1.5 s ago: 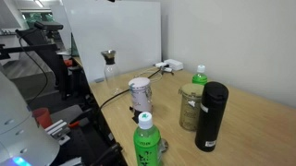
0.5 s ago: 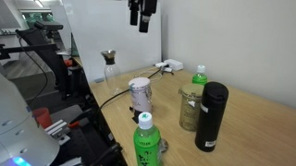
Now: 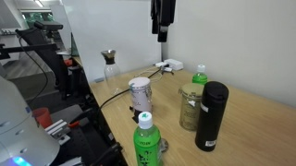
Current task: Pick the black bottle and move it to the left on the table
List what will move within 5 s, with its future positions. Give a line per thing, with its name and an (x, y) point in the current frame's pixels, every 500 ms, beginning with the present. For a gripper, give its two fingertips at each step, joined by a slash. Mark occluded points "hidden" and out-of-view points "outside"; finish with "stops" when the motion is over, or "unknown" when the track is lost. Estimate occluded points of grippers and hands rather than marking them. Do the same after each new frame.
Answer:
gripper: (163, 42)/(156, 35) (164, 43)/(158, 36) (188, 65)/(190, 54) (191, 69)/(195, 56) (196, 78)/(206, 65) (199, 84)/(219, 73) (199, 84)/(220, 73) (198, 84)/(224, 75) (195, 92)/(224, 86) (191, 97)/(220, 92) (190, 103)/(218, 99)

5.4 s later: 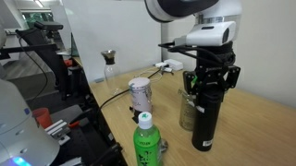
black bottle: (207, 117) (211, 117) (215, 117) (216, 117) (215, 117) (212, 117) (211, 117) (209, 117) (207, 114) (209, 104) (228, 79)
gripper: (198, 105)/(219, 101) (199, 106)/(220, 102) (208, 94)/(230, 89) (209, 88)/(231, 82) (201, 93)/(228, 87) (202, 98)/(221, 94) (201, 98)/(221, 93) (200, 98)/(219, 93) (197, 97)/(215, 93) (200, 86)/(218, 81) (215, 62)/(233, 54)

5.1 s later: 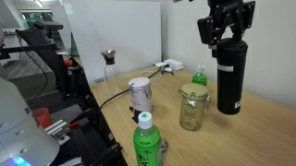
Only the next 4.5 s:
black bottle: (231, 76) (246, 50) (232, 24) (199, 36) (165, 48) (157, 66) (158, 76) (160, 83) stops
gripper: (218, 58)/(236, 49) (231, 36)/(246, 23) (217, 15)/(227, 1) (185, 16)/(190, 5) (159, 40)/(163, 32) (150, 57)/(155, 50) (153, 72)/(156, 66) (155, 72)/(158, 67) (156, 70)/(158, 64) (158, 57)/(162, 49)

